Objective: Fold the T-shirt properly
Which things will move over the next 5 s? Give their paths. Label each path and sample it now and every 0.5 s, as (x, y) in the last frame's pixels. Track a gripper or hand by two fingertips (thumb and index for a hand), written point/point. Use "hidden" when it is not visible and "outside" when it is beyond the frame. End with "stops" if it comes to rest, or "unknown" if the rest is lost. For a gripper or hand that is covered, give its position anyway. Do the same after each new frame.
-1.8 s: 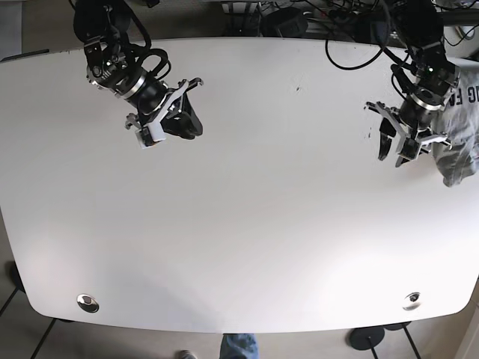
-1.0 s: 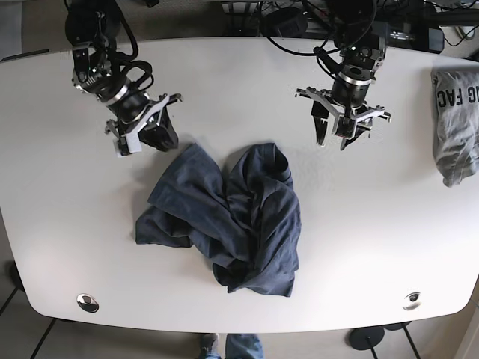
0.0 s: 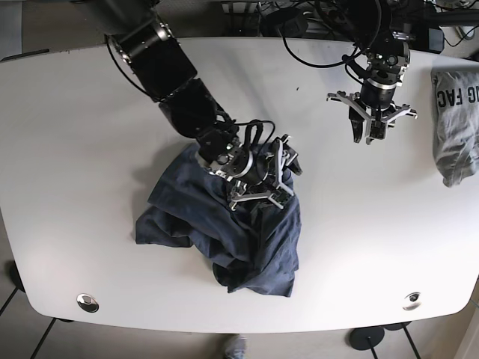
navy blue T-shirt: (231, 218) (231, 217) (246, 232) (264, 251) (256, 278) (257, 278) (256, 278) (271, 260) (312, 277) (317, 292) (304, 226)
folded gray T-shirt: (458, 124) (458, 124) (458, 124) (458, 124) (458, 124) (458, 124) (458, 129) (462, 223) hidden hidden hidden
human hand: outside outside outside outside outside outside (478, 183)/(476, 153) (478, 273)/(474, 254) outside outside outside
robot's left gripper: (370, 148)/(361, 146) (365, 143)/(359, 142) (350, 139)/(345, 138) (320, 134)/(315, 132) (265, 148)/(242, 135) (283, 202)/(244, 192) (263, 202)/(262, 201) (381, 212)/(380, 212) outside outside/(478, 216) (457, 118)/(456, 118)
robot's right gripper: (292, 177)/(269, 202) (269, 189)/(261, 195) (282, 252)/(279, 254) outside outside outside outside outside outside (144, 269)/(141, 269) (141, 167)/(138, 168)

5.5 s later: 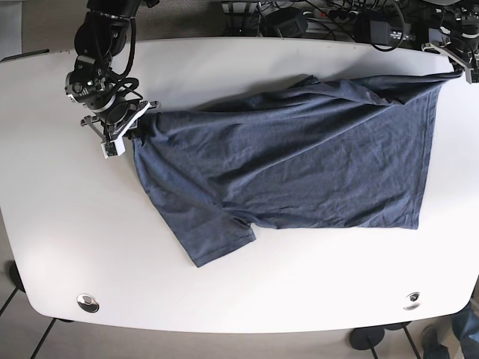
navy blue T-shirt: (292, 161) (293, 159) (293, 157) (293, 157) (293, 156) (290, 150) (284, 238) (299, 333) (291, 269) (282, 205) (275, 153)
robot's left gripper: (462, 74)/(461, 74) (461, 87)/(441, 88) (462, 141)/(442, 143) (434, 192)/(418, 197) (402, 203)/(401, 203) (415, 209)/(414, 209) (422, 326)/(421, 326) outside (422, 190)/(421, 190) (423, 112)/(422, 112) (433, 92)/(414, 90)
robot's right gripper: (138, 138)/(135, 138) (155, 147)/(122, 152) (159, 186)/(132, 187) (156, 176)/(154, 176) (160, 175)/(159, 175) (147, 188)/(145, 188) (139, 315)/(137, 315) outside (128, 189)/(126, 189) (131, 113)/(130, 114) (136, 88)/(106, 93)

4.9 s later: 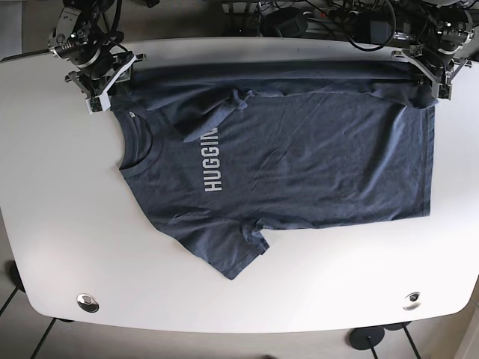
navy blue T-shirt: (275, 153) (275, 152) (275, 152) (276, 151) (277, 151) (277, 150) (274, 223) (282, 303) (269, 245) (263, 178) (265, 140)
robot's left gripper: (428, 90)/(420, 89) (433, 141)/(413, 139) (442, 164)/(419, 162) (462, 164)/(443, 172) (437, 179)/(419, 186) (415, 184)/(414, 184) (415, 236)/(414, 236) outside (431, 214)/(430, 214) (428, 136)/(427, 136) (437, 91)/(423, 88)
robot's right gripper: (130, 90)/(114, 93) (134, 153)/(100, 157) (152, 207)/(124, 209) (158, 194)/(139, 195) (165, 188)/(163, 188) (161, 189)/(159, 190) (147, 244)/(145, 244) outside (130, 219)/(127, 219) (125, 128)/(122, 129) (142, 70)/(129, 74)

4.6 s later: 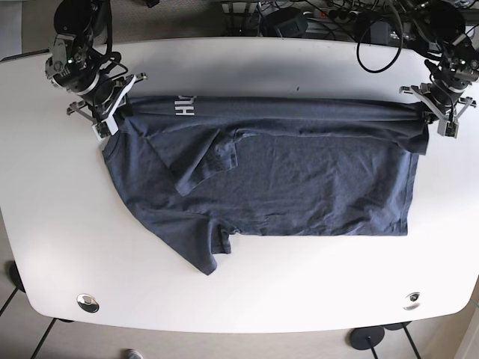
navy blue T-shirt: (263, 169) (265, 133) (265, 133) (264, 122) (267, 117) (269, 116) (270, 116) (271, 116) (271, 116) (275, 126) (278, 132)
robot's left gripper: (430, 127)/(429, 127) (442, 94)/(421, 90) (445, 100)/(432, 98) (435, 74)/(431, 73) (455, 93)/(442, 92) (465, 151)/(450, 150) (465, 169)/(450, 169) (440, 190)/(418, 195) (421, 186)/(418, 187) (439, 211)/(438, 211) (445, 178)/(444, 178)
robot's right gripper: (126, 116)/(124, 117) (146, 64)/(122, 72) (126, 63)/(102, 69) (109, 58)/(104, 59) (108, 82)/(83, 88) (146, 190)/(123, 194) (180, 185)/(158, 190) (170, 186)/(169, 186) (173, 187)/(171, 188) (158, 222)/(157, 223) (161, 203)/(146, 208)

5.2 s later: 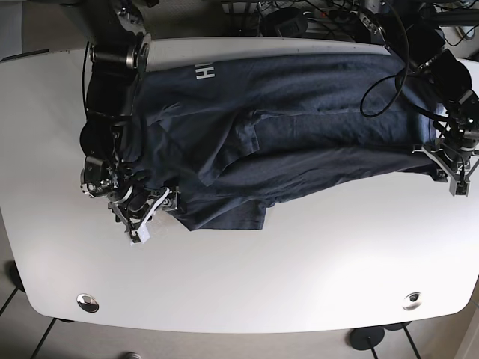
navy blue T-shirt: (278, 132) (276, 126) (274, 121) (270, 111) (267, 107) (266, 107) (266, 106) (265, 104) (264, 118) (264, 135) (263, 142)
robot's left gripper: (444, 179)/(443, 179) (443, 179)/(442, 178) (444, 196)/(443, 196) (439, 142)/(438, 142) (451, 151)/(430, 148) (424, 132)/(406, 129) (423, 130)/(404, 126) (417, 126)/(402, 124) (417, 127)/(402, 124) (413, 151)/(400, 150) (441, 165)/(420, 167)
robot's right gripper: (181, 212)/(150, 217) (183, 210)/(178, 210) (143, 213)/(141, 213) (131, 143)/(128, 143) (137, 133)/(113, 137) (175, 157)/(153, 161) (181, 162)/(179, 163) (141, 120)/(139, 120) (168, 108)/(148, 114) (161, 135)/(154, 136) (156, 138)/(149, 139)

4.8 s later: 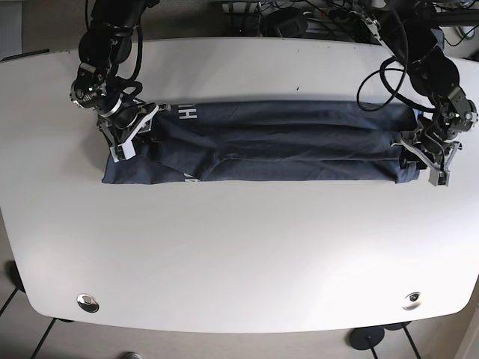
navy blue T-shirt: (263, 142) (263, 142) (264, 144) (222, 144) (219, 143) (216, 141) (216, 141) (220, 143) (238, 145) (255, 145) (257, 145)
robot's left gripper: (421, 172)/(406, 172) (436, 140)/(417, 145) (409, 164)/(407, 164) (293, 162)/(290, 160) (269, 176)/(253, 165) (342, 165)/(338, 164) (346, 150)/(342, 149) (344, 150)/(340, 149) (323, 147)/(318, 145) (316, 146)/(312, 145) (316, 146)/(312, 145)
robot's right gripper: (157, 138)/(149, 139) (157, 138)/(149, 139) (156, 137)/(149, 138) (157, 137)/(149, 138) (157, 137)/(149, 138) (132, 158)/(109, 158) (125, 145)/(101, 137) (130, 143)/(128, 143) (197, 157)/(195, 159) (275, 145)/(272, 147) (287, 149)/(273, 162)

